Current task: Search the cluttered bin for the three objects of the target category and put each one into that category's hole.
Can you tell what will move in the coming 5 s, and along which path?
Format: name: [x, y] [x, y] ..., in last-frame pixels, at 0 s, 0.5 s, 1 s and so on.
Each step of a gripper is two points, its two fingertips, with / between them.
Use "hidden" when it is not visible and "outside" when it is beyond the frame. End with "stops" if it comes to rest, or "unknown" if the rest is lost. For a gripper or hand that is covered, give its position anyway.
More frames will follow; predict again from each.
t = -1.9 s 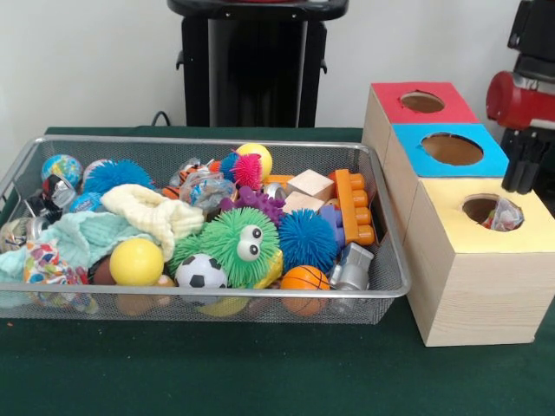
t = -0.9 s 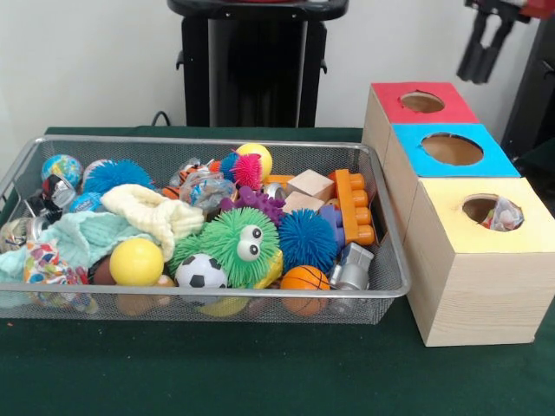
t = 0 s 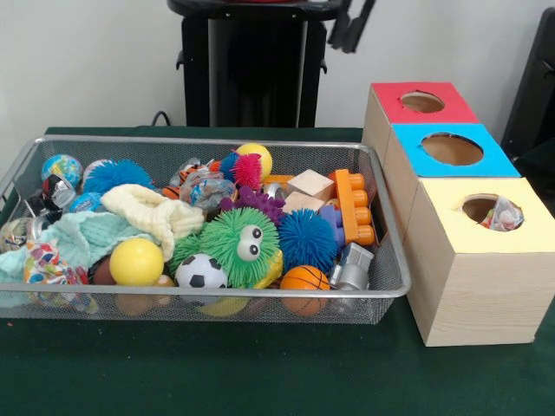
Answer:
gripper: [334, 48]/[334, 48] [294, 67]/[294, 67] [273, 82]/[273, 82] [268, 112]/[268, 112] [266, 132]/[266, 132] [266, 160]/[266, 160] [278, 178]/[278, 178] [282, 170]/[282, 170] [241, 179]/[241, 179] [189, 188]/[189, 188] [143, 191]/[137, 188]

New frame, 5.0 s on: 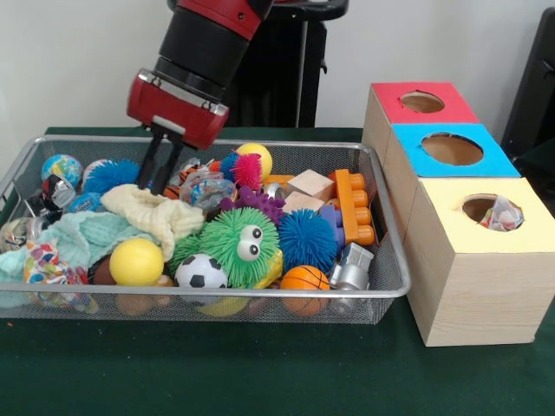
gripper: [142, 190]/[140, 189] [143, 201]/[107, 185] [124, 213]/[86, 197] [114, 248]/[77, 234] [110, 270]/[72, 258] [109, 277]/[71, 266] [113, 275]/[75, 262] [104, 256]/[66, 240] [76, 248]/[37, 231] [42, 248]/[6, 232] [61, 274]/[26, 261]

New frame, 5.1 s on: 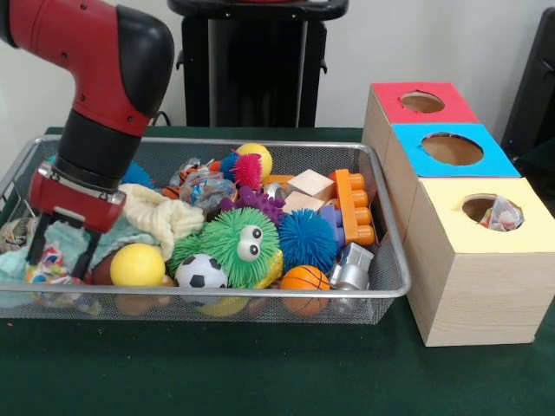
multicolored crumpled wrapper: [59, 282] [73, 286] [80, 286] [86, 285] [100, 271] [132, 246] [166, 206] [217, 179] [276, 160] [336, 144] [407, 136]
yellow ball: [138, 268] [140, 268] [140, 268] [141, 267] [147, 261] [154, 256] stops
gripper: [67, 277]/[33, 266] [84, 288]/[49, 278] [76, 288]/[63, 285] [79, 288]/[79, 288] [98, 264]/[98, 264] [135, 231]/[135, 231] [167, 187]/[167, 187] [218, 161]/[218, 161] [276, 140]/[276, 140] [333, 127]/[333, 127] [411, 122]/[411, 122]

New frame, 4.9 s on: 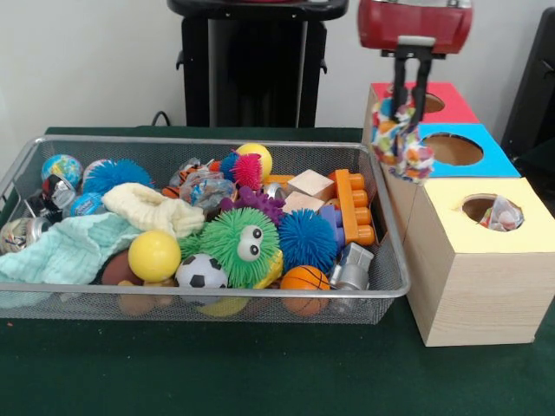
multicolored crumpled wrapper: [401, 136] [459, 138] [492, 152] [501, 173] [487, 189] [470, 196] [484, 198] [492, 207] [496, 220] hidden hidden
gripper: [403, 122]/[403, 122] [466, 122]/[466, 122] [499, 136]/[499, 136] [513, 160]/[513, 160] [488, 177]/[488, 177] [460, 187]/[460, 187] [475, 192]/[475, 192] [495, 195]/[495, 195] [484, 226]/[484, 226] [468, 252]/[468, 252] [462, 275]/[462, 275]

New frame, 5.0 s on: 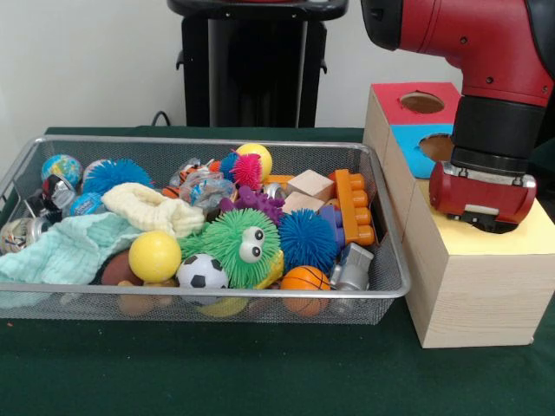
multicolored crumpled wrapper: hidden hidden hidden hidden hidden hidden hidden [482, 231] [483, 228] [482, 223] [482, 219]
gripper: [462, 275]/[462, 275] [475, 274]/[466, 273] [475, 274]/[466, 272] [465, 274]/[465, 274] [463, 275]/[463, 275] [463, 274]/[463, 274] [463, 260]/[463, 260] [474, 239]/[474, 239] [477, 236]/[477, 236] [485, 227]/[477, 226] [504, 222]/[473, 218]

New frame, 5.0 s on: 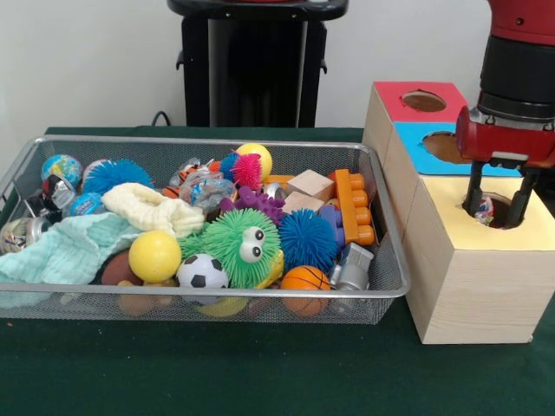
gripper: [504, 222]/[473, 218] [499, 220]/[474, 217] [489, 206]/[489, 206] [494, 195]/[494, 195] [492, 193]/[492, 193] [467, 210]/[467, 210] [455, 223]/[455, 223] [457, 223]/[457, 223] [478, 209]/[478, 209] [489, 207]/[489, 207] [482, 210]/[482, 210]

